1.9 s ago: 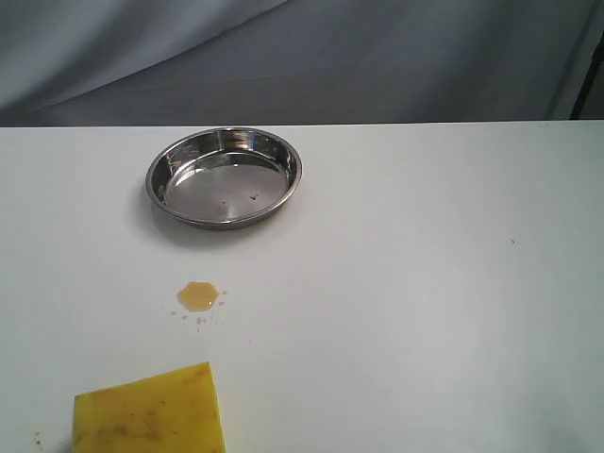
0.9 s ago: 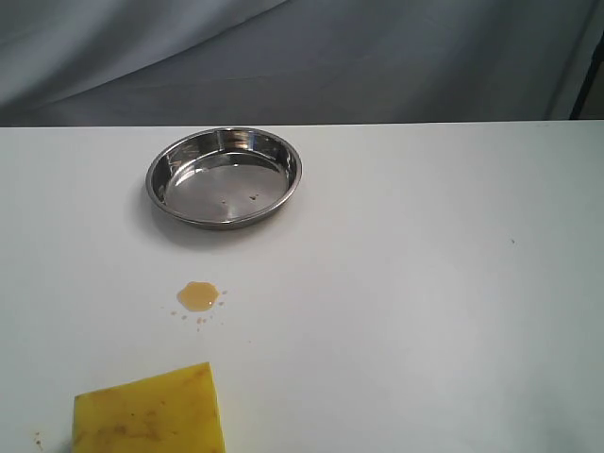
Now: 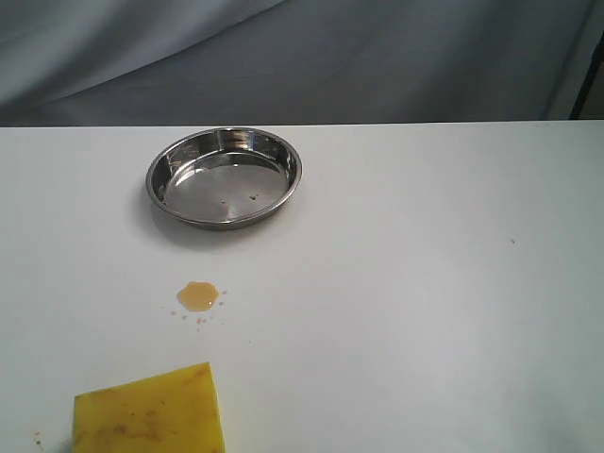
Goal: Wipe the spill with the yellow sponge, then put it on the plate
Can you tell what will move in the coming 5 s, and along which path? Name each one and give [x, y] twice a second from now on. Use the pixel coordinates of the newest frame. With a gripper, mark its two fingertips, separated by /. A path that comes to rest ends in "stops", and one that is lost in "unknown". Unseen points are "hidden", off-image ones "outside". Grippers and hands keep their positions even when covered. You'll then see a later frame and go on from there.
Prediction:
robot's left gripper: outside outside outside outside outside outside outside outside outside [72, 208]/[72, 208] [154, 299]/[154, 300]

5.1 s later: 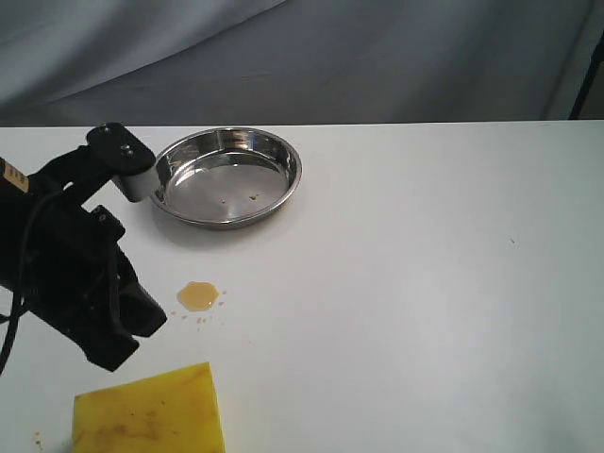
yellow sponge: [148, 423] [148, 423] [148, 423] [148, 423] [148, 423] [148, 423] [148, 423] [148, 423] [148, 423] [166, 413] [166, 410]
robot's left gripper: [157, 324]/[157, 324] [160, 344]/[160, 345] [160, 336]/[160, 337] [165, 318]/[169, 327] [168, 244]/[220, 319] [139, 293]/[175, 384] [116, 355]/[151, 450] [153, 358]/outside [152, 378]/outside [164, 389]/outside [177, 402]/[186, 430]

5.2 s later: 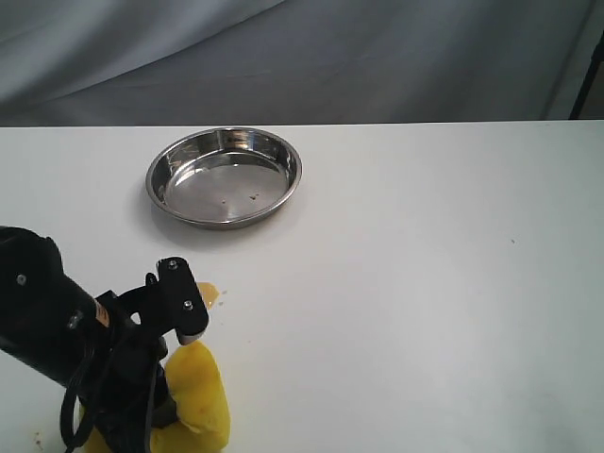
yellow sponge: [162, 411] [139, 337] [95, 295] [102, 297] [127, 273] [140, 271] [161, 278] [188, 286] [203, 289] [219, 293] [233, 311]
robot's left gripper: [170, 399]/[177, 425] [136, 314]/[140, 340] [82, 263]/[97, 280] [113, 282]/[127, 297] [131, 258]/[144, 271] [156, 265]/[169, 276] [160, 271]/[171, 280] [210, 291]/[219, 299] [217, 295]/[225, 303] [228, 273]/[238, 279] [259, 314]/[268, 319]

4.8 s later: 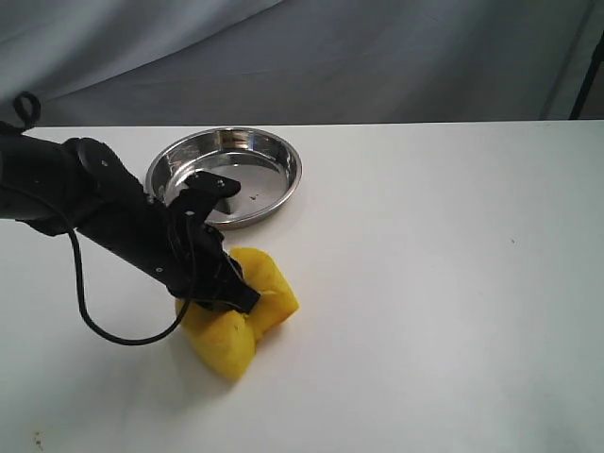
yellow sponge: [235, 310] [231, 313] [169, 297] [99, 268] [133, 284] [215, 315] [243, 297] [242, 299] [234, 305] [223, 310] [198, 310]
robot's left gripper: [247, 301]/[257, 306] [246, 311]/[255, 317] [169, 294]/[180, 295] [105, 273]/[116, 274] [136, 284]/[146, 282] [227, 311]/[235, 311] [253, 302]/[260, 302] [269, 296]/[276, 296] [248, 297]/[255, 298] [228, 310]/[236, 311] [197, 313]/[207, 313]

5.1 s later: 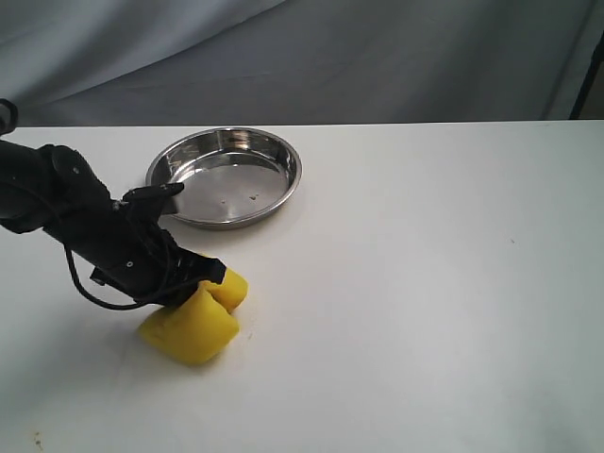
yellow sponge: [192, 310] [171, 304] [165, 300] [149, 292] [113, 280] [127, 281] [184, 291] [215, 285] [246, 280] [285, 305] [307, 357]
robot's left gripper: [191, 313]/[201, 313] [162, 304]/[173, 304] [160, 302]/[171, 303] [146, 295]/[157, 298] [104, 272]/[114, 277] [141, 284]/[149, 289] [204, 297]/[211, 300] [275, 329]/[282, 334] [276, 275]/[284, 280] [300, 295]/[307, 299] [325, 352]/[332, 357]

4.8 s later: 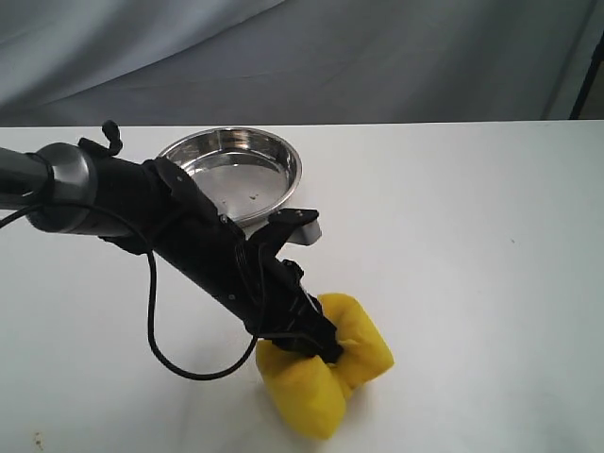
yellow sponge: [321, 363] [285, 348] [225, 315] [174, 274] [152, 199] [125, 152] [105, 125] [98, 116] [105, 124] [113, 133] [103, 109]
robot's left gripper: [335, 354]/[343, 358] [298, 340]/[305, 344] [219, 300]/[226, 301] [186, 269]/[193, 269] [165, 192]/[173, 193] [137, 147]/[147, 149] [110, 113]/[120, 115] [103, 106]/[114, 108] [107, 110]/[118, 112] [124, 129]/[134, 131] [100, 102]/[111, 105]

